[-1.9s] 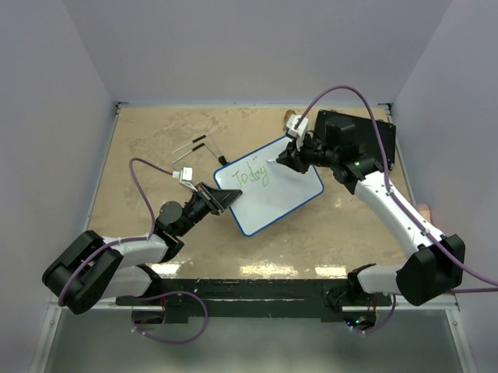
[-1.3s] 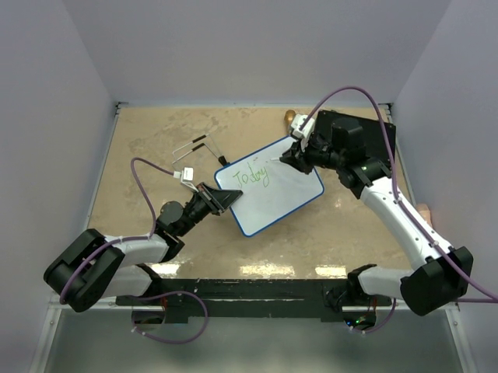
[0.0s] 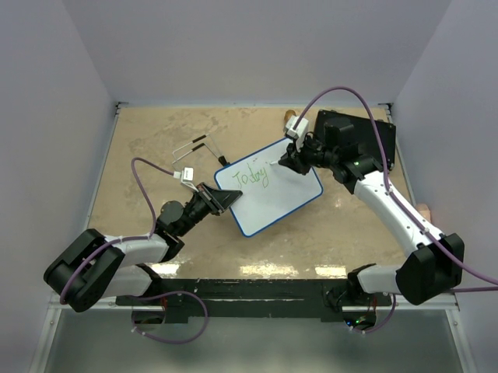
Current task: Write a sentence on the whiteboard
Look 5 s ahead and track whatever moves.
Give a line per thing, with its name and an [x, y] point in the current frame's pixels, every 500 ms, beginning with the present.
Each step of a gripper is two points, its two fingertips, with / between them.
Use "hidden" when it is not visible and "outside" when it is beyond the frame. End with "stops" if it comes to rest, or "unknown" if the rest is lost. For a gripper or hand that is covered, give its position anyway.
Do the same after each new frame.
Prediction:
white marker with green ink: [282, 161] [282, 164] [286, 164] [287, 168] [285, 160] [298, 155] [298, 158] stops
robot's right gripper: [280, 160]/[282, 158] [281, 164]/[282, 162] [285, 163]/[286, 161] [285, 172]/[285, 170] [284, 156]/[284, 154] [296, 154]/[298, 151] [296, 156]/[297, 154] stops

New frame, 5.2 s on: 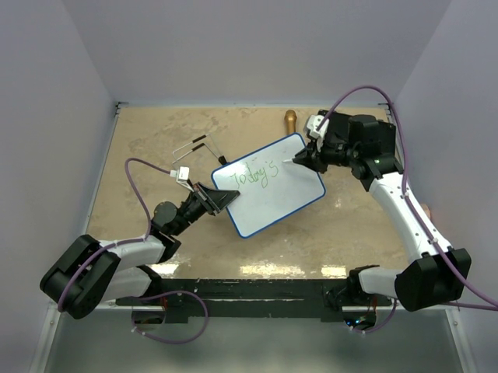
robot's right gripper: [295, 158]/[296, 156] [295, 157]/[296, 154] [296, 162]/[297, 160] [297, 160]/[298, 157] [297, 153]/[298, 151] [299, 162]/[300, 160] [299, 172]/[300, 169] [294, 164]/[295, 162] [299, 153]/[300, 151] [300, 158]/[301, 156] [299, 153]/[300, 151]

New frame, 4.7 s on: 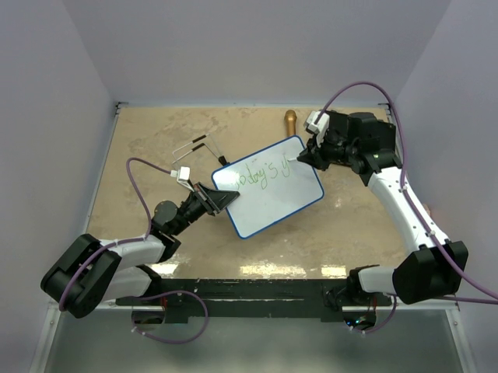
white marker with green ink: [301, 158] [301, 153] [303, 160] [302, 158] [304, 149] [305, 151] [305, 154] [305, 156] [306, 156] [305, 148] [306, 151]
robot's right gripper: [299, 157]/[301, 155] [300, 152]/[302, 150] [302, 159]/[303, 157] [299, 158]/[300, 156] [303, 147]/[305, 145] [303, 150]/[304, 148] [303, 152]/[304, 150] [304, 156]/[305, 154] [305, 155]/[306, 153] [304, 147]/[305, 145] [304, 151]/[305, 149]

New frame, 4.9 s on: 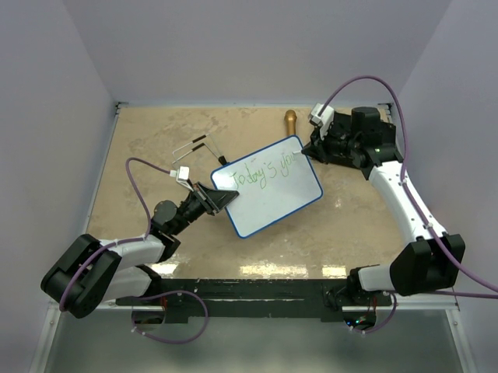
white marker with green ink: [306, 150] [309, 157] [310, 147] [306, 153] [305, 160] [304, 166] [302, 169] [302, 167] [307, 146] [307, 143] [306, 141]
robot's right gripper: [304, 150]/[305, 148] [308, 156]/[309, 154] [308, 145]/[309, 143] [304, 151]/[305, 148] [303, 159]/[304, 157] [302, 165]/[303, 163] [300, 167]/[301, 165] [300, 168]/[300, 165] [306, 144]/[308, 142] [306, 142]/[308, 140] [305, 140]/[306, 138]

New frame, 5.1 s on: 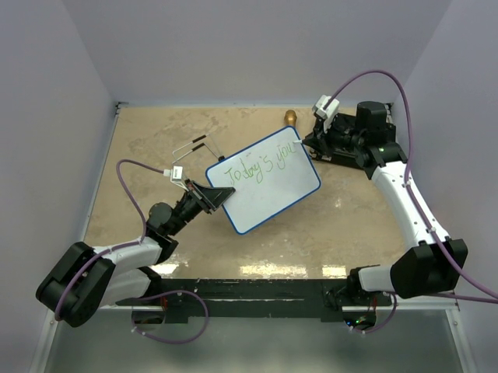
blue-framed whiteboard: [263, 180] [263, 180] [263, 180] [263, 180] [263, 179] [259, 168] [258, 161] [257, 160] stops
white marker with green ink: [306, 141] [307, 145] [307, 147] [307, 143] [302, 147] [284, 168] [276, 180] [273, 183] [268, 185] [264, 187] [261, 183]
robot's left gripper: [234, 188]/[234, 188] [233, 188]/[234, 188] [233, 188]/[234, 188] [233, 188]/[234, 188] [233, 188]/[233, 188] [231, 175]/[232, 175] stops
robot's right gripper: [305, 140]/[306, 138] [306, 146]/[307, 144] [306, 146]/[307, 144] [306, 138]/[308, 136] [303, 143]/[304, 141] [279, 172]/[280, 169] [275, 177]/[275, 174] [274, 185]/[274, 182] [274, 185]/[274, 182] [262, 191]/[262, 188] [259, 182]/[260, 179]

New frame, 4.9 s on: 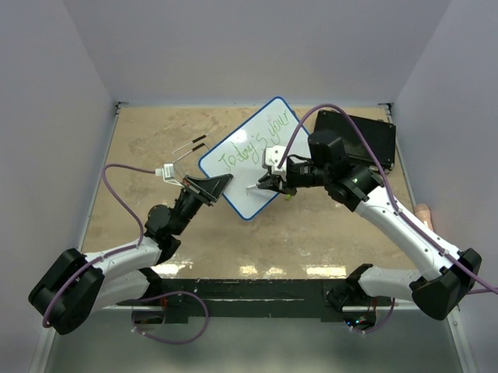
white marker with green ink: [261, 184] [261, 180] [264, 185] [265, 189] [263, 189] [262, 189] [263, 194] [265, 193] [266, 191] stops
robot's right gripper: [259, 184]/[259, 181] [258, 179]/[258, 176] [259, 180]/[260, 177] [266, 190]/[266, 188] [263, 188]/[264, 186] [259, 188]/[259, 185] [261, 195]/[261, 193] [264, 192]/[264, 190] [262, 187]/[263, 184] [263, 187]/[263, 184] [267, 188]/[267, 185]

